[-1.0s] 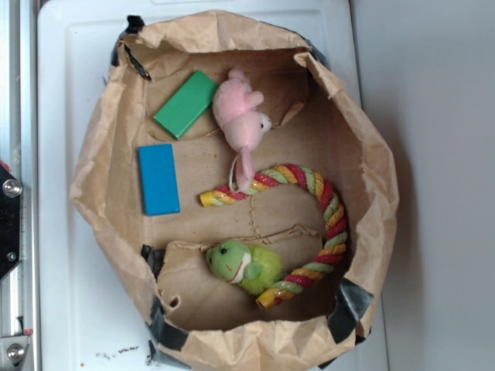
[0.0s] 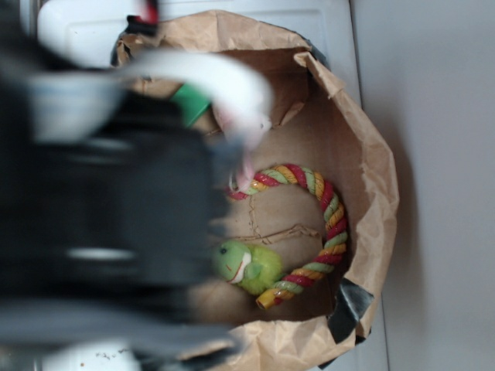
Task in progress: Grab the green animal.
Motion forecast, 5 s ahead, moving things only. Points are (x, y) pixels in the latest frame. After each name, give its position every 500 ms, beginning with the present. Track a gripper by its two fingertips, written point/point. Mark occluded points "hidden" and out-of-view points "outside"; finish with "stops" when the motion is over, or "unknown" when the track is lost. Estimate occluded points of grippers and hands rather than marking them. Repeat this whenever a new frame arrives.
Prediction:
black robot gripper: (151, 143)/(151, 267) (195, 147)/(193, 259) (238, 151)/(236, 251) (209, 200)/(202, 285) (210, 226)/(201, 298) (226, 225)/(216, 294) (231, 224)/(220, 292) (229, 231)/(220, 285) (227, 243)/(221, 275) (255, 251)/(249, 278) (292, 257)/(287, 283)

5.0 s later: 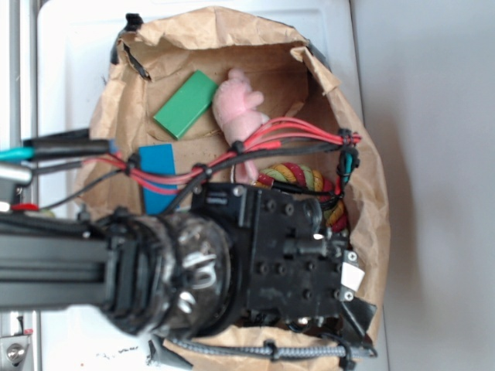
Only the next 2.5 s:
green plush frog: hidden hidden hidden (209, 226) (219, 182) (220, 179)
black robot gripper: (292, 257)/(287, 283) (265, 252)/(260, 279) (236, 238)/(230, 271) (212, 206)/(205, 249) (221, 161)/(216, 212) (223, 157)/(217, 209)

